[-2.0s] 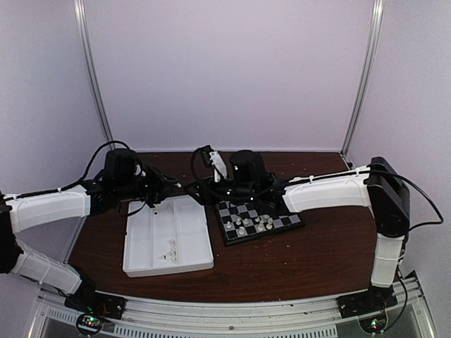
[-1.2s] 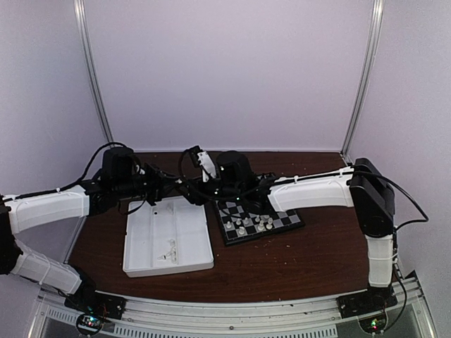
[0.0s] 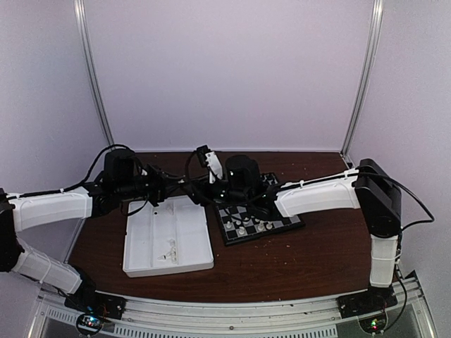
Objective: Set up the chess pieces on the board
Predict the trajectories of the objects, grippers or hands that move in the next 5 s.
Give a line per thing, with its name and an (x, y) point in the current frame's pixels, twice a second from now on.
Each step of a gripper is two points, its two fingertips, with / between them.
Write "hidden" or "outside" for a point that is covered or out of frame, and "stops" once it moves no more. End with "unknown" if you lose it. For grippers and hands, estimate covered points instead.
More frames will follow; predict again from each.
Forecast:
white chess pawn: (180, 182) hidden hidden hidden hidden (185, 184) (218, 188) (264, 199) (276, 207) (261, 214) hidden
robot's left gripper: (181, 183)/(182, 178) (182, 182)/(182, 178) (182, 181)/(183, 176) (183, 182)/(184, 177) (183, 184)/(183, 179) (183, 186)/(183, 178) (163, 182)/(168, 167) (148, 186)/(161, 179) (145, 191)/(159, 186) stops
robot's right gripper: (180, 186)/(190, 182) (178, 180)/(186, 177) (179, 182)/(185, 180) (181, 182)/(186, 181) (184, 183)/(186, 182) (185, 184)/(187, 184) (220, 183)/(222, 183) (265, 200)/(266, 200) (279, 208)/(280, 207) (262, 215)/(263, 214) (253, 227)/(254, 227)

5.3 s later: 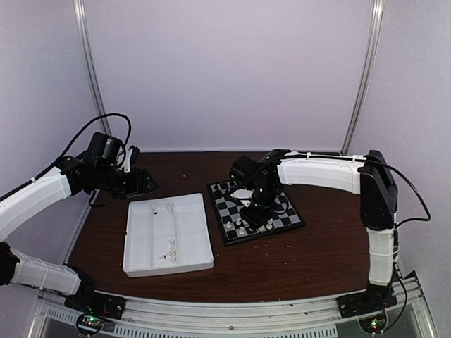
robot's left gripper: (143, 191)/(158, 187) (143, 190)/(157, 186) (143, 191)/(158, 188) (143, 191)/(158, 187) (143, 191)/(158, 187) (143, 191)/(158, 187) (141, 193)/(155, 190) (143, 201)/(154, 202) (155, 208)/(161, 208) (158, 212)/(164, 213) (154, 209)/(160, 210)
robot's right gripper: (254, 228)/(255, 227) (252, 227)/(253, 227) (252, 228)/(253, 227) (251, 227)/(253, 226) (251, 230)/(254, 227) (251, 231)/(255, 227) (247, 211)/(253, 206) (250, 186)/(258, 180) (249, 189)/(257, 183) stops

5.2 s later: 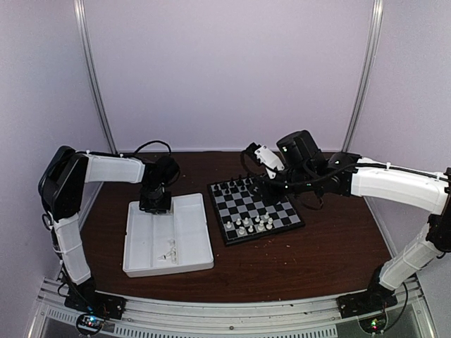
robot's left gripper: (155, 211)/(161, 212) (155, 212)/(162, 212) (157, 211)/(162, 211) (159, 214)/(163, 214) (156, 225)/(163, 225) (163, 208)/(171, 210) (158, 207)/(166, 209) (160, 213)/(168, 215) (160, 215)/(168, 217) (160, 216)/(168, 219) (161, 219)/(166, 221)
robot's right gripper: (250, 191)/(258, 184) (250, 191)/(258, 184) (249, 191)/(257, 185) (246, 192)/(254, 186) (231, 206)/(238, 202) (230, 205)/(237, 201) (230, 206)/(238, 201) (229, 203)/(237, 199) stops

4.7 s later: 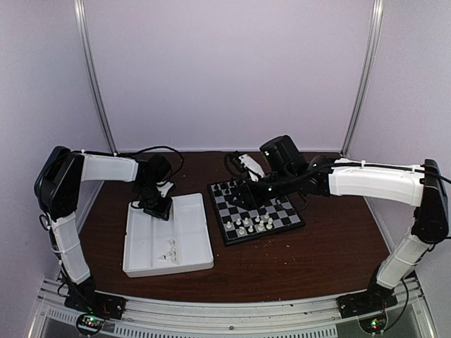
small white chess piece: hidden hidden hidden hidden (199, 212) (199, 212) (199, 212) (199, 212) (205, 215) (216, 221) (226, 226)
robot's left gripper: (161, 217)/(168, 220) (162, 220)/(165, 221) (162, 219)/(165, 220) (183, 213)/(186, 215) (194, 209)/(197, 211) (197, 212)/(199, 214) (197, 212)/(199, 214) (195, 212)/(200, 217) (192, 217)/(198, 224) (178, 207)/(186, 214) (174, 205)/(183, 211)
robot's right gripper: (229, 202)/(236, 197) (229, 202)/(236, 197) (224, 200)/(232, 196) (209, 208)/(216, 207) (200, 208)/(206, 209) (196, 207)/(202, 209) (196, 208)/(200, 210) (198, 210)/(200, 211) (201, 212)/(202, 212) (225, 218)/(227, 218) (230, 225)/(232, 224)

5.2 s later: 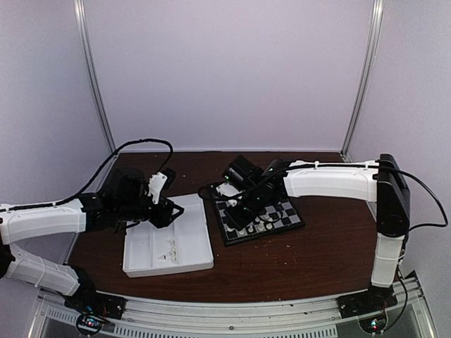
robot's right gripper: (230, 226)/(231, 225) (229, 228)/(231, 226) (231, 231)/(234, 229) (230, 231)/(233, 229) (228, 233)/(234, 227) (229, 220)/(234, 216) (246, 218)/(251, 215) (248, 220)/(253, 217) (249, 226)/(254, 223) stops

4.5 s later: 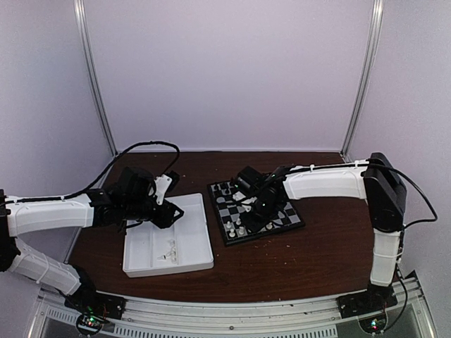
white chess pawn: (251, 229) (250, 227) (262, 198) (267, 204) (271, 211) (274, 215) stops
robot's left gripper: (173, 208)/(183, 213) (173, 208)/(183, 214) (173, 208)/(183, 214) (173, 208)/(183, 214) (175, 208)/(184, 214) (176, 208)/(185, 214) (167, 205)/(177, 209) (155, 206)/(162, 206) (162, 217)/(172, 215) (163, 212)/(172, 210) (161, 210)/(172, 208)
robot's right gripper: (250, 228)/(253, 226) (251, 226)/(253, 225) (261, 197)/(263, 196) (277, 203)/(278, 202) (276, 211)/(277, 211) (273, 213)/(277, 211) (274, 199)/(281, 196) (274, 179)/(283, 175) (272, 184)/(281, 180) stops

